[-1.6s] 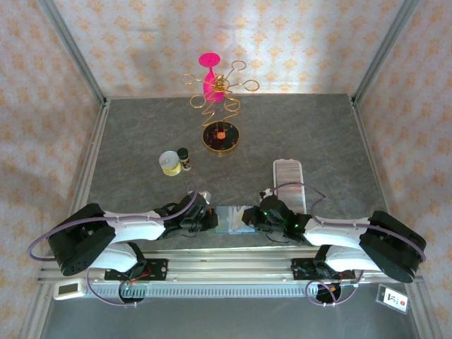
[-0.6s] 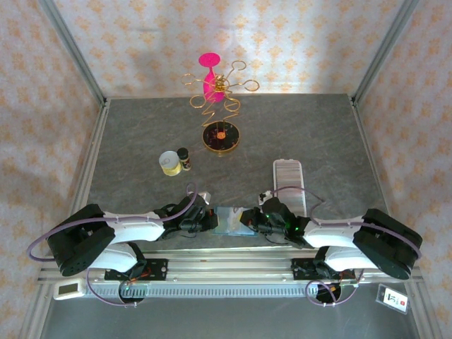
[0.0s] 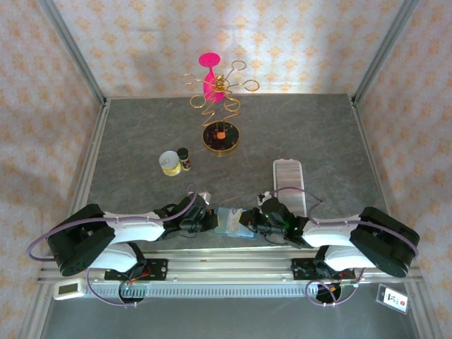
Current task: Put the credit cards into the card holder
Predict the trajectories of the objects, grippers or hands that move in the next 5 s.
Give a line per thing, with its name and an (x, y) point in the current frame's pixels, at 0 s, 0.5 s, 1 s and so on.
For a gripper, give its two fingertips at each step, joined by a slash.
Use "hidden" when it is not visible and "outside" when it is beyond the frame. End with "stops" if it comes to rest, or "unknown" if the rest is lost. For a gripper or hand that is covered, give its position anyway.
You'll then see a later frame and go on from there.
silver credit card: (234, 221) (230, 220) (226, 220) (222, 219) (222, 219) stops
robot's left gripper: (218, 221)/(218, 221) (216, 222)/(216, 222) (209, 221)/(213, 220) (208, 221)/(211, 220) (208, 220)/(211, 220) (206, 221)/(210, 220) stops
robot's right gripper: (239, 219)/(239, 219) (235, 219)/(235, 219) (230, 218)/(230, 218) (228, 217)/(228, 217) (222, 216)/(224, 217) (229, 215)/(236, 216) (236, 218)/(244, 220) (230, 217)/(238, 219) (219, 214)/(225, 216) (222, 210)/(230, 213) (237, 219)/(248, 222)

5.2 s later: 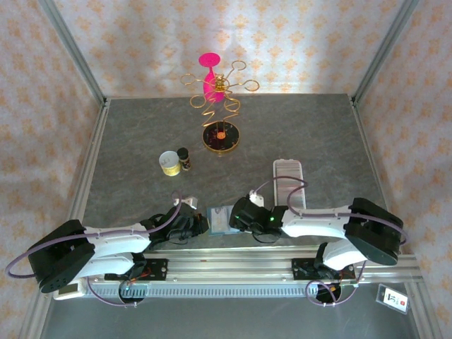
robot's left gripper: (208, 224)/(209, 223) (208, 224)/(209, 224) (207, 224)/(208, 224) (207, 225)/(207, 224) (202, 223)/(203, 222) (183, 217)/(187, 215) (207, 210)/(209, 209) (218, 214)/(219, 214) (218, 216)/(218, 216) stops
robot's right gripper: (234, 220)/(245, 222) (222, 218)/(235, 221) (215, 215)/(227, 219) (210, 214)/(221, 218) (206, 214)/(217, 218) (193, 197)/(202, 201) (242, 183)/(254, 164) (294, 210)/(295, 188) (291, 214)/(291, 193) stops

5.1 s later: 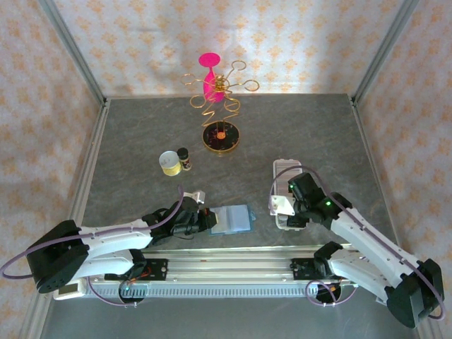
silver credit card: hidden hidden hidden hidden hidden hidden hidden (250, 179) (247, 187) (242, 200) (236, 212)
robot's left gripper: (217, 218)/(217, 218) (216, 219)/(216, 219) (215, 220)/(215, 220) (215, 220)/(215, 220) (215, 221)/(215, 221) (215, 221)/(215, 221) (206, 217)/(213, 216) (202, 215)/(212, 212) (199, 213)/(211, 210) (200, 219)/(210, 217) (204, 221)/(212, 220)
robot's right gripper: (290, 217)/(291, 195) (290, 220)/(290, 198) (290, 218)/(290, 200) (291, 214)/(291, 203) (292, 211)/(292, 208) (293, 209)/(293, 209) (289, 204)/(289, 204) (262, 173)/(262, 173) (246, 189)/(246, 189) (244, 208)/(244, 208) (240, 212)/(240, 212)

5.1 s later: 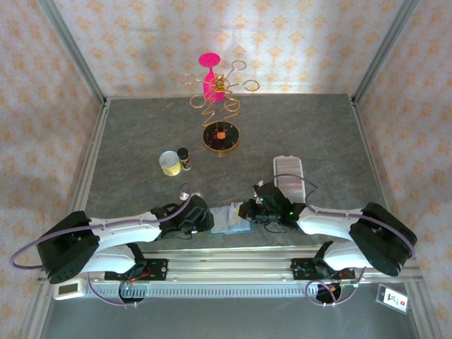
silver credit card: (235, 215) (233, 216) (231, 218) (227, 217) (227, 217) (226, 218) (225, 218) (222, 219) (219, 219) stops
robot's right gripper: (238, 212)/(238, 212) (235, 215)/(235, 215) (233, 217)/(233, 217) (228, 215)/(228, 215) (229, 217)/(229, 217) (229, 218)/(229, 218) (227, 218)/(227, 218) (231, 216)/(232, 217) (224, 219)/(226, 219) (224, 211)/(229, 212) (237, 220)/(245, 222)

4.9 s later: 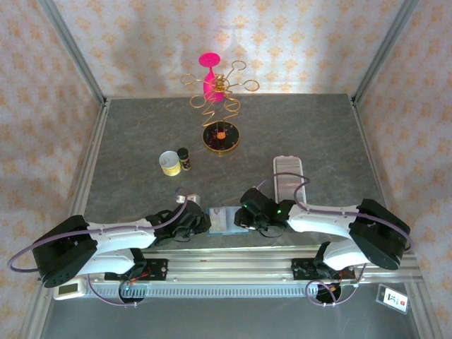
robot's left gripper: (206, 222)/(210, 221) (206, 222)/(209, 221) (206, 222)/(209, 222) (206, 222)/(208, 222) (201, 223)/(206, 222) (187, 220)/(195, 218) (197, 211)/(205, 210) (203, 211)/(211, 210) stops
robot's right gripper: (237, 220)/(245, 221) (229, 220)/(238, 222) (219, 216)/(228, 219) (211, 215)/(220, 219) (202, 212)/(210, 216) (195, 167)/(206, 168) (265, 196)/(279, 169) (292, 213)/(298, 187) (293, 214)/(295, 188) (293, 211)/(293, 193) (294, 207)/(294, 200)

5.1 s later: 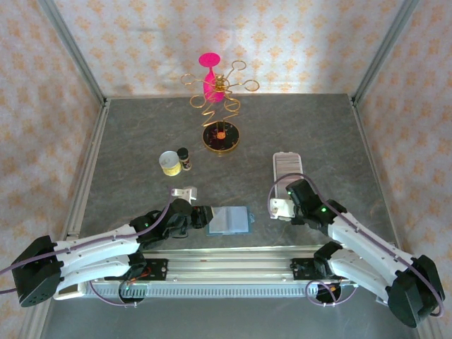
silver credit card: hidden hidden hidden hidden (263, 186) (242, 200) (236, 213) (233, 214) (231, 215) stops
robot's left gripper: (206, 211)/(212, 210) (206, 211)/(212, 210) (206, 211)/(212, 210) (206, 211)/(212, 210) (203, 209)/(209, 208) (203, 215)/(210, 214) (205, 221)/(212, 220) (204, 223)/(210, 222) stops
robot's right gripper: (294, 207)/(294, 200) (294, 204)/(294, 203) (293, 203)/(293, 203) (292, 201)/(292, 201) (272, 178)/(272, 178) (241, 206)/(241, 206) (241, 213)/(241, 213) (237, 214)/(237, 214) (236, 216)/(236, 216) stops

